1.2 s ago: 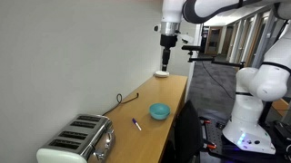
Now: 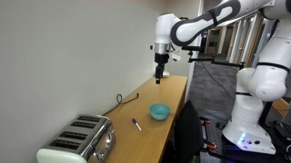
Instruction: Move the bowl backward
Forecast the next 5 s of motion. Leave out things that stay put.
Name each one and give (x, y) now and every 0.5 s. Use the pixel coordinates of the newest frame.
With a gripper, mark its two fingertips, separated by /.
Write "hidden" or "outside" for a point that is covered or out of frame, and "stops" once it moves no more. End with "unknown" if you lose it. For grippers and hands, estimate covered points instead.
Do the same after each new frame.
teal bowl: (160, 111) (160, 111) (160, 111) (160, 111) (158, 110) (155, 107) (152, 105) (145, 104) (139, 103) stops
gripper: (160, 77)/(158, 83) (165, 96)/(162, 103) (164, 105)/(160, 112) (162, 111)/(158, 117) (158, 114)/(156, 117) (156, 115)/(155, 115) (148, 107)/(148, 108) (140, 106)/(140, 106) (137, 107)/(137, 108) (137, 109)/(137, 110) (137, 106)/(136, 110)

